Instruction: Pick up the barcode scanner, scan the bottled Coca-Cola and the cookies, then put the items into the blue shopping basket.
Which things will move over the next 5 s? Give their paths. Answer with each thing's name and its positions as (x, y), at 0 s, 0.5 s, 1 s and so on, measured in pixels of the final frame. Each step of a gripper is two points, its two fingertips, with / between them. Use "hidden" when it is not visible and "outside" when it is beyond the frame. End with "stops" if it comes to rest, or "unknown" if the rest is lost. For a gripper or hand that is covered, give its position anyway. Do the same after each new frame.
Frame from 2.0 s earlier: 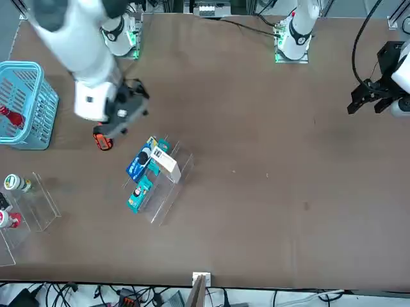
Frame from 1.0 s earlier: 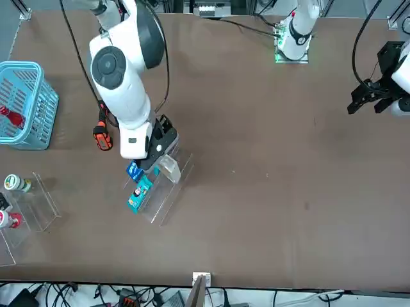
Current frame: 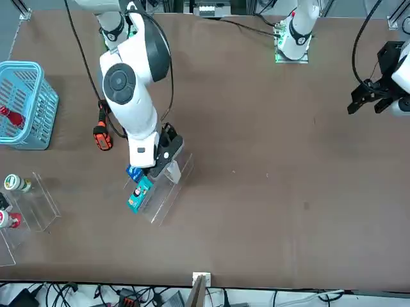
white cookie box with barcode: (166, 164) (166, 164) (166, 164) (154, 156) (141, 148) (129, 139) (92, 121) (55, 102) (18, 83) (10, 78) (9, 81)
left gripper: (172, 153)/(154, 169) (168, 157)/(160, 166) (167, 159)/(161, 165) (155, 148)/(147, 156) (142, 138)/(133, 148) (130, 127)/(119, 139) (89, 107)/(79, 120) (48, 87)/(40, 100) (8, 67)/(1, 81) outside outside

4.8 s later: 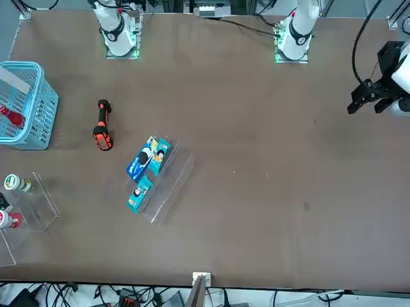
white cookie box with barcode: (10, 78) (8, 83) (11, 87) (13, 92) stops
left gripper: outside outside outside (13, 84)/(8, 97) (18, 87)/(12, 99) (20, 89)/(14, 102) (15, 83)/(7, 99) (10, 77)/(0, 97) (10, 79)/(0, 100) (11, 81)/(0, 102) (31, 67)/(10, 93)

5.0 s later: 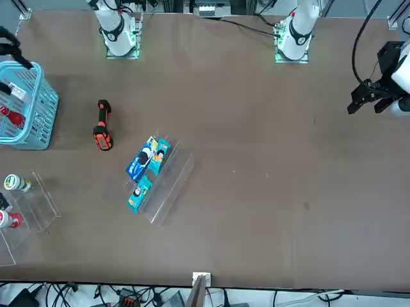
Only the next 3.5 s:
left gripper: (31, 67)/(10, 93) (54, 59)/(31, 78) (59, 53)/(31, 64) (63, 51)/(34, 55) (63, 55)/(33, 57) (62, 65)/(34, 66) stops

